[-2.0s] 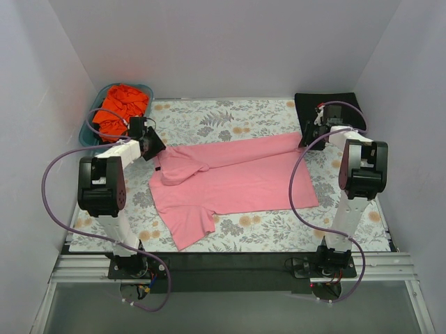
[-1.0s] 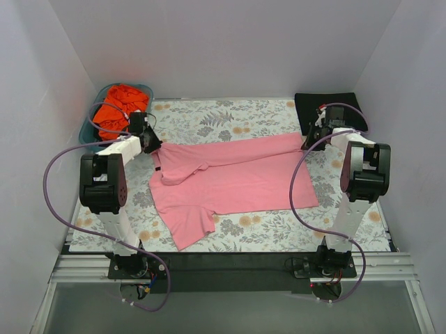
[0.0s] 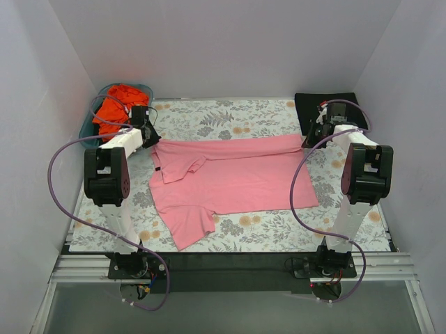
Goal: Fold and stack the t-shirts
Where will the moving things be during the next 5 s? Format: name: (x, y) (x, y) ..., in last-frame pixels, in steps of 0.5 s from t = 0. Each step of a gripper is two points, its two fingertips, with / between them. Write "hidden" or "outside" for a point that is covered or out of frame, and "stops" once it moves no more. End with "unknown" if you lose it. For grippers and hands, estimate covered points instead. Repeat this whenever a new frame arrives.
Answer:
robot's left gripper: (154, 143)/(156, 142) (154, 145)/(156, 144) (154, 146)/(156, 145) (152, 138)/(161, 132) (158, 144)/(161, 143) (157, 143)/(161, 140) (154, 128)/(167, 120) (152, 176)/(165, 168) (155, 176)/(168, 169) stops
robot's right gripper: (303, 146)/(303, 146) (302, 146)/(302, 146) (298, 147)/(305, 150) (288, 132)/(293, 134) (289, 137)/(291, 138) (297, 133)/(300, 134) (250, 126)/(256, 125) (201, 170)/(206, 166) (194, 165)/(198, 160) (195, 167)/(196, 165) (197, 164)/(197, 164)

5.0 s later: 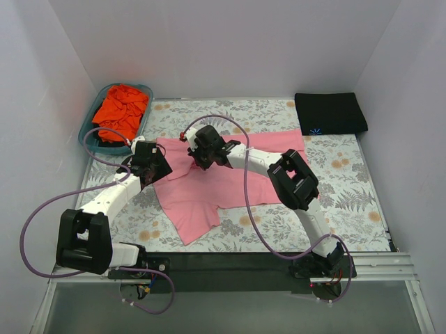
robot's left gripper: (155, 177)/(168, 170) (156, 178)/(169, 171) (158, 178)/(169, 172) (164, 176)/(168, 173) (157, 184)/(158, 183) (161, 184)/(163, 181) (154, 193)/(157, 190) (157, 150)/(160, 147) (156, 152)/(158, 151) (155, 149)/(159, 147) (156, 138)/(166, 129)
robot's right gripper: (197, 164)/(197, 164) (199, 163)/(199, 163) (202, 168)/(207, 160) (244, 152)/(253, 147) (267, 150)/(276, 148) (274, 140)/(283, 139) (283, 140)/(291, 140) (282, 129)/(285, 130) (287, 133)/(287, 133) (297, 132)/(298, 132) (296, 120)/(303, 122)

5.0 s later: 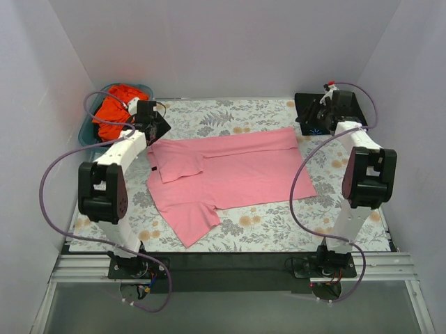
pink t-shirt: (224, 177) (224, 177) (224, 177) (224, 177) (224, 177) (224, 177) (224, 172) (223, 167) (222, 163) stops
robot's left gripper: (156, 138)/(166, 129) (151, 187)/(164, 176) (154, 210)/(162, 203) (158, 209)/(159, 208) (159, 210)/(160, 209) (157, 209)/(159, 208) (153, 200)/(154, 199) (149, 186)/(150, 185) (149, 177)/(150, 176) stops
robot's right gripper: (296, 120)/(303, 122) (287, 172)/(301, 174) (295, 190)/(310, 192) (305, 192)/(318, 197) (308, 192)/(317, 196) (312, 193)/(313, 193) (315, 182)/(315, 182) (311, 169)/(311, 169) (309, 164)/(309, 164) (309, 158)/(309, 158) (306, 157)/(306, 157)

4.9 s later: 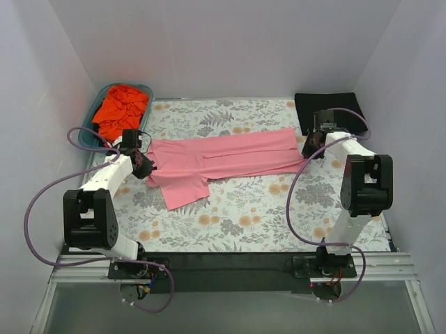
robot's left gripper: (148, 174)/(150, 172) (145, 174)/(146, 172) (146, 176)/(147, 175) (135, 176)/(149, 162) (159, 209)/(174, 197) (166, 211)/(175, 203) (170, 207)/(171, 206) (169, 193)/(170, 192) (170, 160)/(171, 159) (170, 144)/(171, 143) (170, 144)/(171, 143)
robot's right gripper: (306, 157)/(306, 157) (305, 157)/(305, 157) (302, 157)/(302, 157) (288, 148)/(299, 150) (232, 180)/(241, 177) (210, 196)/(217, 194) (203, 195)/(206, 195) (205, 193)/(205, 193) (205, 165)/(205, 165) (206, 147)/(206, 147) (208, 147)/(208, 147)

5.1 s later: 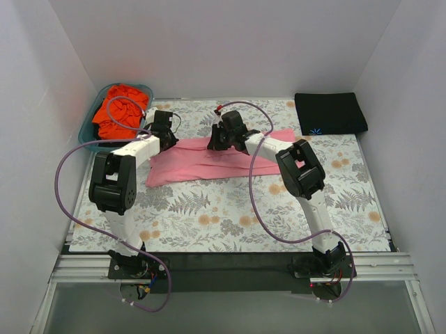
pink t-shirt: (224, 157) (224, 157) (224, 157) (224, 157) (224, 157) (228, 168) (229, 176) (228, 176) (228, 176) (228, 176) (224, 179)
robot's left gripper: (169, 144)/(171, 143) (159, 147)/(176, 136) (141, 193)/(156, 177) (146, 194)/(159, 179) (149, 189)/(155, 182) (147, 192)/(149, 191) (142, 207)/(150, 197) (137, 191)/(147, 178) (155, 202)/(158, 198) (148, 189)/(153, 183) (153, 160)/(165, 150)
robot's right gripper: (208, 147)/(208, 147) (219, 143)/(229, 142) (284, 163)/(297, 166) (298, 167)/(307, 175) (301, 168)/(302, 169) (312, 181)/(312, 181) (314, 187)/(318, 191) (297, 168)/(306, 171) (293, 181)/(300, 182) (290, 195)/(299, 198) (274, 187)/(286, 185)

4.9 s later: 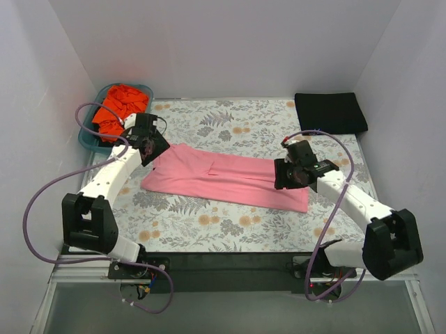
pink t-shirt: (224, 179) (224, 179) (226, 189) (224, 184) (224, 184) (224, 184) (224, 184) (224, 184) (222, 185) (220, 181) (219, 173)
robot's left gripper: (151, 160)/(163, 149) (172, 179)/(183, 172) (176, 158)/(189, 152) (183, 140)/(201, 134) (188, 129)/(206, 123) (188, 148)/(205, 142) (188, 148)/(206, 142) (188, 148)/(206, 142) (188, 148)/(206, 142) (190, 146)/(207, 140) (203, 132)/(220, 128)
robot's right gripper: (275, 186)/(288, 185) (264, 203)/(274, 200) (229, 235)/(237, 228) (226, 222)/(236, 211) (243, 205)/(248, 201) (240, 205)/(243, 202) (236, 202)/(239, 199) (237, 200)/(237, 200) (235, 202)/(235, 202) (232, 205)/(232, 205) (223, 200)/(224, 199)

